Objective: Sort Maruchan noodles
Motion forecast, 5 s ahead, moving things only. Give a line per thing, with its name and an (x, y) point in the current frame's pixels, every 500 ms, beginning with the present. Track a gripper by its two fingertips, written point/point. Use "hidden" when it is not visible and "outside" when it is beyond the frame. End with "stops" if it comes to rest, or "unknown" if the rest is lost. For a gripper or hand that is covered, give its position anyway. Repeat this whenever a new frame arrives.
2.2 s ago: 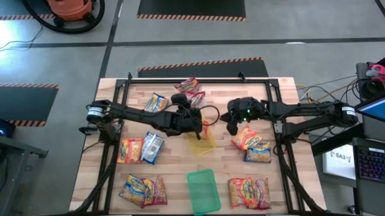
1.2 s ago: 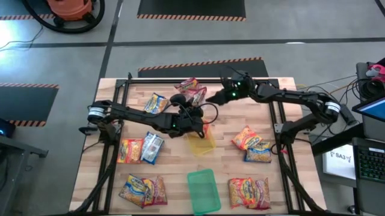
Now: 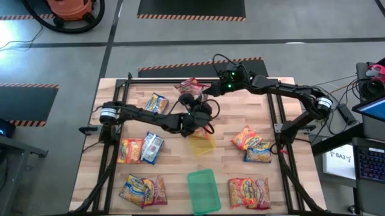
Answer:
maroon ramen packet: (196, 94) (197, 92) (200, 91) (203, 89) (203, 88) (205, 89) (205, 90) (206, 90) (208, 90) stops
robot's left gripper: (203, 95)/(203, 95) (200, 91)/(200, 91) (199, 88)/(199, 88) (207, 88)/(207, 88) (211, 91)/(211, 91) (215, 94)/(215, 94) (214, 93)/(215, 94) (213, 93)/(216, 96) (212, 90)/(217, 97) (212, 87)/(218, 94) (179, 88)/(185, 93)
robot's right gripper: (203, 92)/(206, 91) (206, 93)/(209, 93) (207, 93)/(210, 93) (207, 91)/(210, 90) (207, 90)/(210, 90) (207, 89)/(210, 88) (208, 90)/(209, 90) (208, 90)/(209, 90) (208, 90)/(209, 89) (214, 90)/(215, 89) (214, 91)/(214, 89)

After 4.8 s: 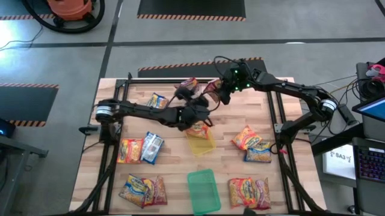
maroon ramen packet: (214, 89) (205, 87) (196, 86) (191, 87) (190, 89) (190, 91) stops
robot's left gripper: (195, 86)/(201, 92) (168, 92)/(175, 96) (161, 100)/(169, 103) (162, 104)/(170, 106) (161, 102)/(169, 104) (161, 101)/(169, 103) (161, 101)/(169, 103) (162, 104)/(169, 107) (162, 111)/(167, 116) (161, 140)/(165, 145) (155, 145)/(161, 149)
robot's right gripper: (214, 91)/(215, 89) (207, 90)/(207, 87) (196, 87)/(196, 84) (192, 91)/(191, 88) (193, 92)/(192, 90) (194, 93)/(194, 90) (192, 89)/(193, 84) (198, 105)/(198, 101) (210, 110)/(211, 107) (224, 133)/(224, 130) (231, 139)/(232, 135)

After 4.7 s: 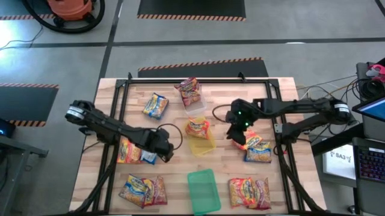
blue and white ramen packet: (152, 148) (150, 147) (151, 147) (155, 147) (164, 150) (164, 148) (164, 148) (167, 147) (171, 156) (173, 162) (180, 165)
robot's left gripper: (159, 145)/(164, 150) (155, 146)/(160, 149) (157, 145)/(158, 146) (167, 148)/(167, 148) (166, 148)/(166, 148) (157, 151)/(161, 156) (158, 147)/(165, 154) (158, 145)/(165, 151) (169, 157)/(173, 163) (155, 149)/(160, 155) (164, 155)/(168, 160)
robot's right gripper: (227, 138)/(227, 135) (232, 139)/(233, 135) (231, 137)/(232, 132) (231, 137)/(232, 132) (232, 137)/(233, 132) (232, 137)/(233, 132) (232, 137)/(233, 132) (232, 137)/(233, 132) (232, 137)/(233, 132) (226, 139)/(226, 134) (215, 150)/(215, 145)

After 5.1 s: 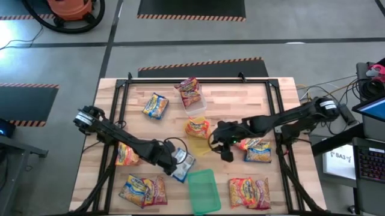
blue and white ramen packet: (181, 166) (182, 166) (183, 166) (183, 166) (186, 167) (191, 170) (195, 172) (194, 172) (193, 173) (192, 174) (191, 176)
green plastic container: (204, 191) (204, 191) (204, 191) (204, 191) (206, 192) (210, 194) (213, 195) stops
robot's left gripper: (166, 155)/(170, 161) (165, 159)/(169, 165) (169, 160)/(173, 164) (172, 161)/(175, 164) (178, 164)/(181, 167) (185, 164)/(188, 168) (189, 163)/(192, 167) (186, 164)/(189, 167) (189, 165)/(191, 168) (188, 166)/(190, 170) (187, 169)/(188, 173)
robot's right gripper: (212, 150)/(212, 145) (204, 158)/(203, 152) (203, 155)/(202, 150) (201, 156)/(199, 152) (200, 158)/(199, 154) (203, 162)/(201, 158) (203, 163)/(201, 158) (203, 172)/(201, 167) (200, 176)/(198, 172) (197, 177)/(195, 173) (196, 179)/(193, 175)

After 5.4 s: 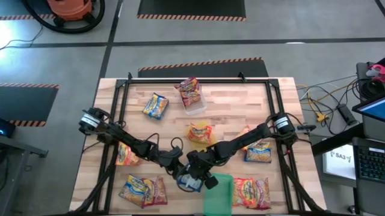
blue and white ramen packet: (191, 177) (191, 175) (191, 174) (190, 174) (190, 173) (189, 172) (190, 168) (190, 164) (188, 160) (191, 156) (194, 148)
robot's left gripper: (186, 170)/(188, 174) (182, 169)/(185, 172) (185, 168)/(188, 172) (186, 170)/(188, 172) (186, 171)/(187, 172) (185, 168)/(185, 168) (186, 167)/(186, 167) (186, 161)/(186, 161) (183, 159)/(183, 159) (185, 157)/(185, 157) (186, 150)/(186, 150)
robot's right gripper: (195, 178)/(193, 173) (195, 176)/(193, 172) (194, 175)/(192, 171) (194, 174)/(191, 169) (196, 171)/(194, 167) (201, 169)/(198, 165) (203, 169)/(200, 164) (204, 168)/(202, 163) (205, 165)/(204, 160) (211, 154)/(212, 149) (211, 152)/(211, 147)

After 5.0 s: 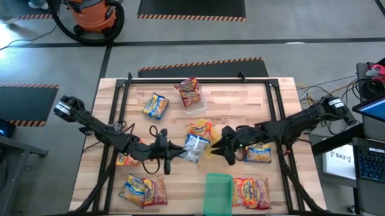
blue and white ramen packet: (194, 148) (198, 146) (201, 145) (202, 145) (202, 145) (203, 144) (211, 150) (213, 132) (218, 139) (218, 148) (218, 154)
robot's left gripper: (186, 150)/(186, 150) (190, 147)/(190, 147) (193, 146)/(193, 146) (194, 145)/(194, 145) (194, 144)/(194, 145) (193, 141)/(194, 147) (192, 141)/(193, 148) (194, 147)/(196, 153) (195, 147)/(197, 154) (195, 149)/(197, 155) (203, 151)/(204, 158)
robot's right gripper: (211, 152)/(211, 147) (208, 153)/(207, 145) (207, 152)/(205, 143) (205, 151)/(204, 146) (205, 151)/(204, 147) (207, 151)/(206, 147) (217, 150)/(216, 145) (221, 129)/(219, 128) (226, 137)/(224, 137) (232, 155)/(230, 157) (226, 146)/(226, 145)

